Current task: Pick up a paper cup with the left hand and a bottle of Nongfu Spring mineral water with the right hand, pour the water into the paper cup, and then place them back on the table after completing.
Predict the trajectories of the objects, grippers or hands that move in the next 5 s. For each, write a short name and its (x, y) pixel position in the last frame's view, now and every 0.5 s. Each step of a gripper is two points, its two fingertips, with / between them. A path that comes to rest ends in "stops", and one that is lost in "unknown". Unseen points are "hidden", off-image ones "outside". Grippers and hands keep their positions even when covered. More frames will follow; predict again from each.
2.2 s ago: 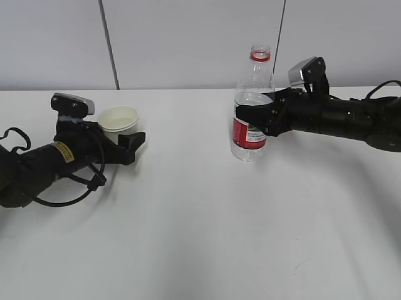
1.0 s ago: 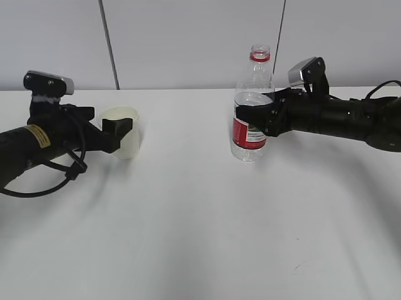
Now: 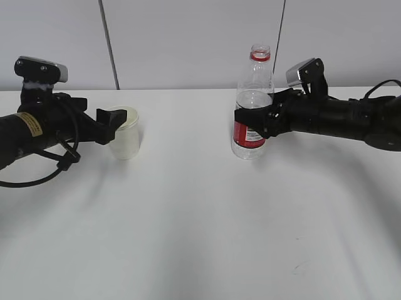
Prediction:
robot's left gripper: (94, 107)/(121, 114) (94, 107)/(121, 114) (94, 107)/(121, 114) (94, 107)/(121, 114) (94, 106)/(120, 113) (87, 98)/(115, 105) (81, 94)/(110, 98) (56, 96)/(87, 96) (25, 116)/(61, 113) outside/(33, 111) outside/(18, 127)
robot's right gripper: (241, 115)/(257, 103) (243, 124)/(259, 111) (247, 136)/(261, 122) (258, 146)/(272, 132) (267, 132)/(284, 122) (282, 100)/(302, 93) (309, 87)/(334, 80) (313, 62)/(340, 58) (316, 52)/(344, 49) (320, 51)/(348, 47) (322, 50)/(351, 47)

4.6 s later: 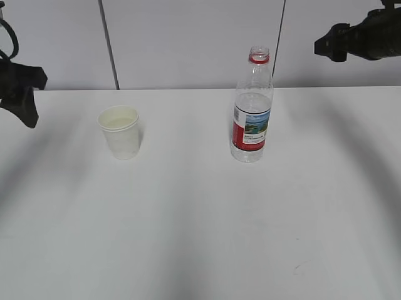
robot's left gripper: outside/(26, 118) outside/(22, 127) outside outside stops
robot's right gripper: (320, 51)/(348, 47) (323, 50)/(351, 46) (323, 50)/(352, 46) (323, 49)/(352, 46) (323, 49)/(352, 46) (323, 49)/(352, 47) (323, 49)/(352, 47) (330, 46)/(360, 44) (334, 45)/(364, 43) (341, 42)/(373, 39) (367, 62)/outside

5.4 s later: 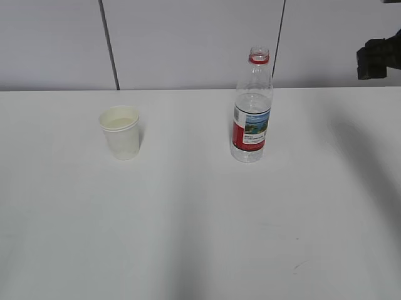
robot's right gripper: (365, 75)/outside (396, 91)/outside outside outside stops

